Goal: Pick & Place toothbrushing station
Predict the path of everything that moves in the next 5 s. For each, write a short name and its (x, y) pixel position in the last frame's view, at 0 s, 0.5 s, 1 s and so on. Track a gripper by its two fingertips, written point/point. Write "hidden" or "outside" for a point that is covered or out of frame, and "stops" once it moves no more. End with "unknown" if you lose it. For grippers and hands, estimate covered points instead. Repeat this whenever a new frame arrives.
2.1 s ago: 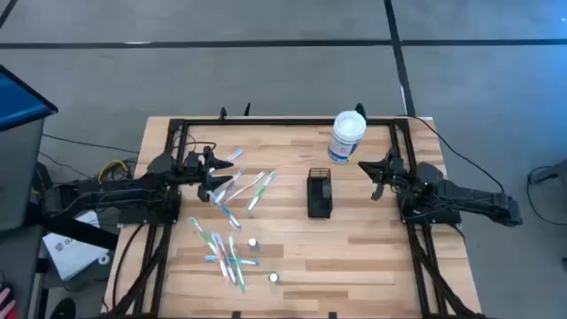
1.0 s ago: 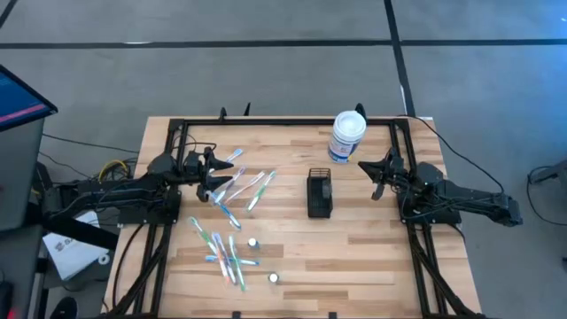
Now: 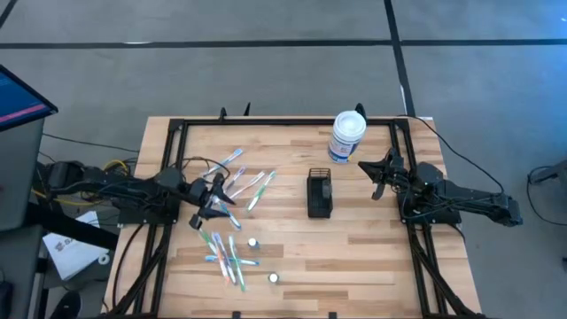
light blue toothbrush: (222, 163) (222, 163) (222, 163) (222, 163) (222, 163) (222, 163) (222, 163) (222, 163) (223, 164) (232, 166) (243, 169)
robot's left gripper: (236, 206)/(231, 217) (243, 199)/(240, 210) (241, 174)/(244, 183) (228, 156)/(234, 164) (220, 155)/(225, 162) (220, 157)/(225, 164) (220, 158)/(225, 164) (218, 161)/(223, 167) (219, 163)/(223, 168) (221, 165)/(221, 165) (235, 157)/(235, 158)

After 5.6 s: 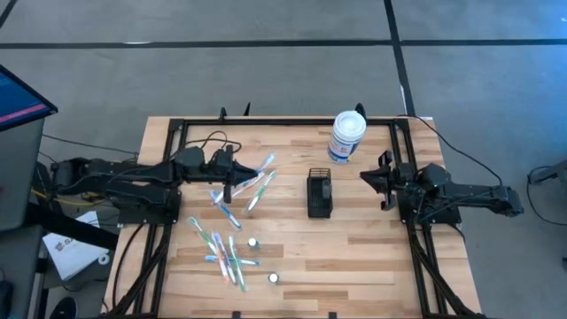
light blue toothbrush: (256, 173) (275, 170) (299, 171) (315, 175) (322, 177) (318, 172) (319, 172) (320, 174) (321, 175) (321, 174) (323, 169)
robot's left gripper: (259, 173)/(259, 173) (274, 171)/(274, 172) (301, 176)/(301, 176) (318, 180)/(318, 181) (318, 180)/(318, 180) (317, 172)/(317, 173) (317, 179)/(317, 179) (317, 178)/(317, 178) (317, 178)/(317, 179) (317, 173)/(317, 176) (298, 170)/(298, 174)
robot's right gripper: (359, 176)/(359, 174) (353, 180)/(353, 170) (346, 177)/(347, 167) (333, 174)/(334, 164) (325, 176)/(325, 165) (325, 177)/(325, 167) (326, 175)/(326, 165) (325, 173)/(325, 166) (325, 172)/(325, 171) (324, 173)/(324, 172) (324, 168)/(324, 167)

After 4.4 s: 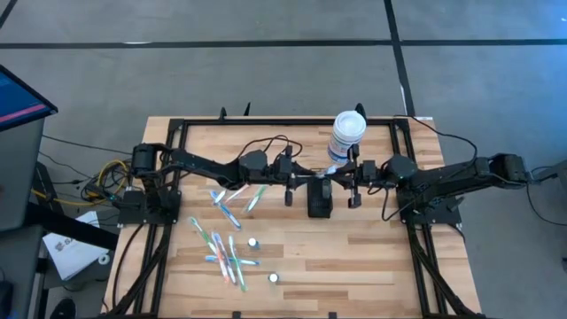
light blue toothbrush: (321, 175) (323, 171) (324, 163) (326, 158) (328, 161) (329, 164) (326, 169) (326, 170) (328, 171) stops
robot's left gripper: (317, 175)/(317, 178) (304, 168)/(304, 172) (284, 182)/(284, 186) (279, 189)/(279, 193) stops
robot's right gripper: (324, 173)/(324, 172) (324, 170)/(324, 170) (325, 161)/(325, 161) (326, 157)/(326, 156) (331, 157)/(331, 156) (331, 160)/(331, 160) (324, 164)/(324, 164) (324, 166)/(324, 165) (328, 167)/(328, 167) stops

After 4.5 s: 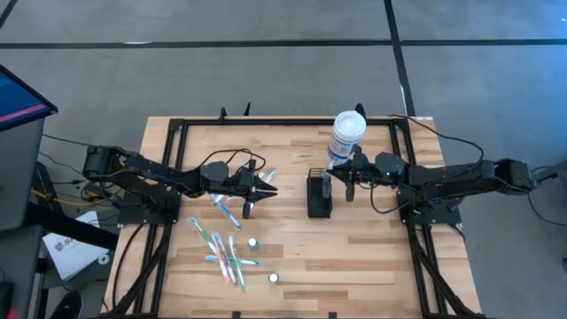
robot's left gripper: (278, 190)/(277, 194) (278, 190)/(277, 194) (278, 190)/(277, 194) (278, 190)/(277, 194) (278, 190)/(277, 194) (277, 189)/(277, 192) (267, 180)/(268, 183) (248, 184)/(249, 187) (237, 191)/(238, 193) (236, 194)/(237, 197) (235, 195)/(237, 199)
robot's right gripper: (328, 170)/(328, 169) (329, 171)/(330, 170) (329, 172)/(330, 171) (329, 175)/(331, 169) (330, 177)/(333, 168) (337, 179)/(339, 171) stops

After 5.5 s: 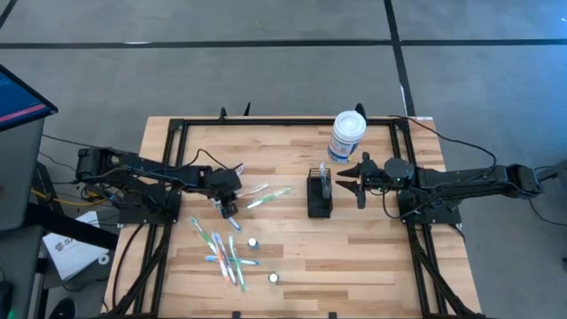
pink toothbrush: (246, 193) (249, 189) (259, 181) (273, 176) (282, 173) (301, 173) (314, 177) (326, 182) stops
robot's left gripper: (236, 196)/(236, 197) (238, 193)/(238, 194) (250, 186)/(251, 186) (265, 183)/(265, 183) (277, 180)/(277, 180) (297, 180)/(297, 181) (311, 185)/(311, 186) (320, 189)/(320, 190) stops

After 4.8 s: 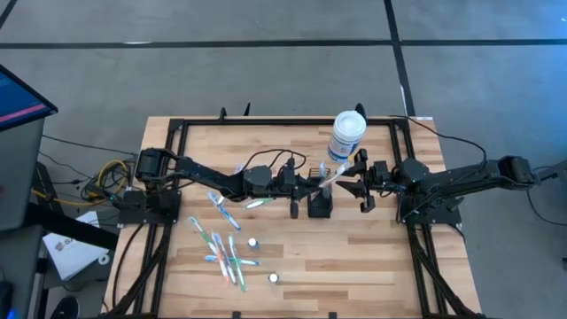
pink toothbrush: (330, 182) (330, 182) (328, 182) (327, 182) (328, 179) (329, 175) stops
robot's right gripper: (335, 181)/(334, 173) (335, 181)/(334, 173) (332, 178)/(332, 177) (328, 180)/(328, 179) (333, 172)/(333, 172) (334, 162)/(334, 162) (334, 162)/(334, 162) (329, 165)/(329, 165) (324, 167)/(324, 167) (330, 168)/(330, 168) (328, 171)/(328, 169)

